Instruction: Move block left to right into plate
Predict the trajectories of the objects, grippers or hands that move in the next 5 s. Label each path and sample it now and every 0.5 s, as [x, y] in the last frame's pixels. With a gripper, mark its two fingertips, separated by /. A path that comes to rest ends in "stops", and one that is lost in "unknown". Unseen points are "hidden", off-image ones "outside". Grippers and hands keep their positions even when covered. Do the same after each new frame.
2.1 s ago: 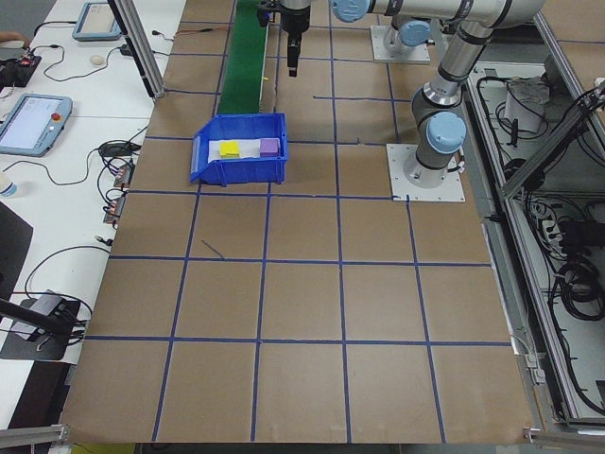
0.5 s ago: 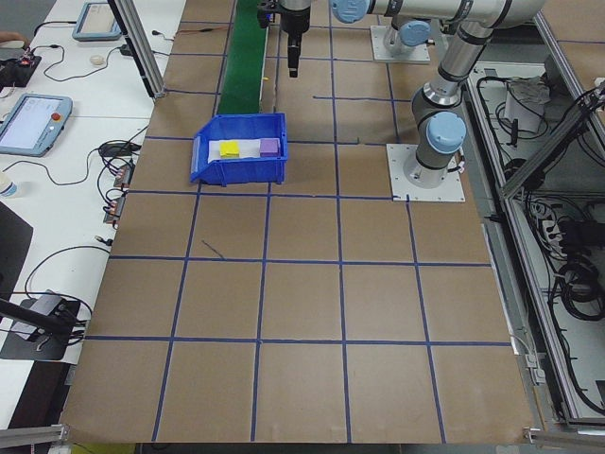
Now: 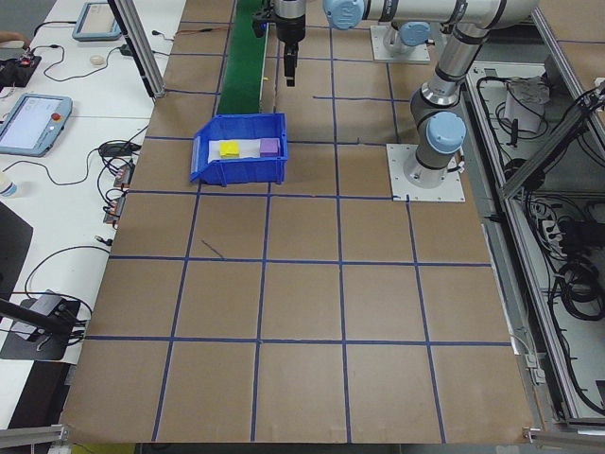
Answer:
yellow block: [229, 149] [229, 149] [229, 149] [229, 149] [229, 149] [232, 135] [238, 112] [243, 92] [241, 95] [240, 94] [241, 90]
robot's left gripper: [290, 85]/[292, 67] [259, 112]/[261, 94] [240, 136]/[243, 117] [231, 151]/[232, 132] [227, 157]/[227, 146] [228, 155]/[228, 150] [236, 118]/[237, 112] [239, 97]/[241, 91] [234, 102]/[239, 85] [236, 97]/[242, 80] [242, 102]/[245, 85]

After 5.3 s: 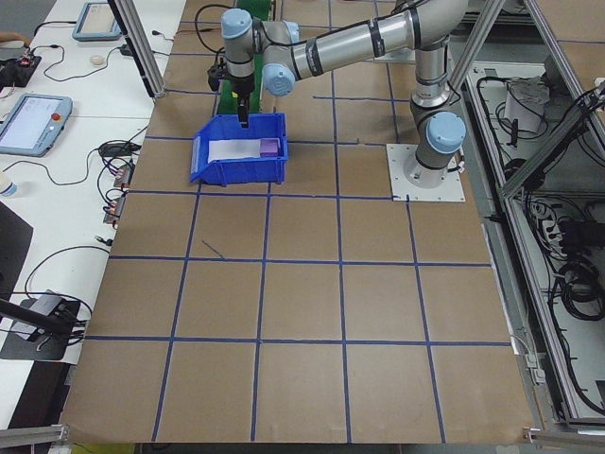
yellow block: [241, 87] hidden hidden hidden hidden hidden [246, 54] hidden hidden hidden hidden
purple block: [269, 148] [269, 148] [269, 148] [267, 146] [263, 142] [258, 138] [250, 121] [245, 109] [240, 101] stops
robot's left gripper: [245, 126]/[247, 108] [259, 148]/[260, 129] [266, 153]/[266, 135] [267, 155]/[267, 141] [262, 152]/[262, 147] [252, 141]/[252, 136] [242, 124]/[243, 118] [240, 109]/[240, 104] [234, 105]/[235, 99] [233, 103]/[233, 97] [235, 103]/[237, 85]
robot's right gripper: outside outside outside [267, 15]/[270, 6] [246, 27]/[253, 21] [239, 36]/[248, 31] [237, 43]/[247, 39] [244, 51]/[247, 49] [244, 33]/[244, 29] outside outside

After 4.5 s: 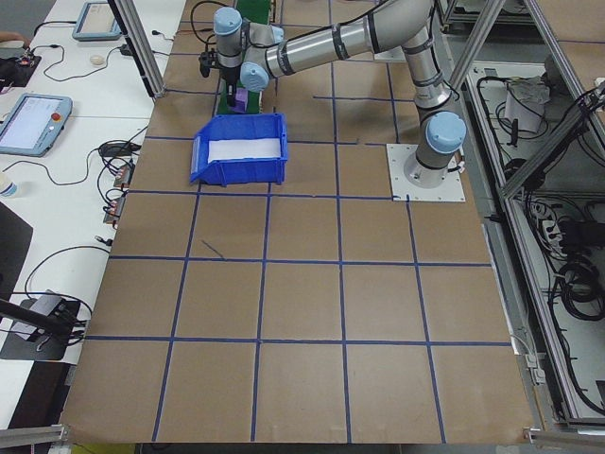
purple block: [238, 99] [239, 99] [240, 93] [241, 87] [242, 81] [243, 76] [244, 70] [244, 65] [245, 59] [245, 55] [246, 50]
robot's left gripper: [232, 103]/[233, 96] [235, 103]/[237, 85] [241, 90]/[243, 73] [271, 77]/[270, 60] [284, 76]/[283, 58] [284, 74]/[284, 56] stops
robot's right gripper: outside outside outside outside outside [266, 8]/outside [251, 27]/[257, 20] [245, 39]/[253, 34] [242, 42]/[250, 38] [242, 45]/[251, 41] [245, 53]/[249, 50]

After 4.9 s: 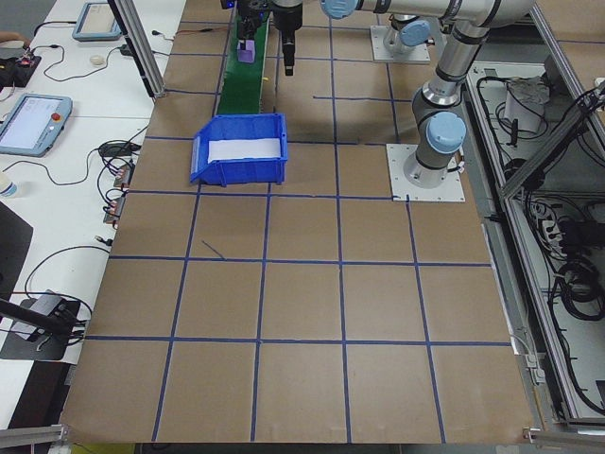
robot's right gripper: [245, 51]/[250, 49] [247, 50]/[248, 46] [253, 13]/[251, 7] outside outside outside outside outside outside outside outside

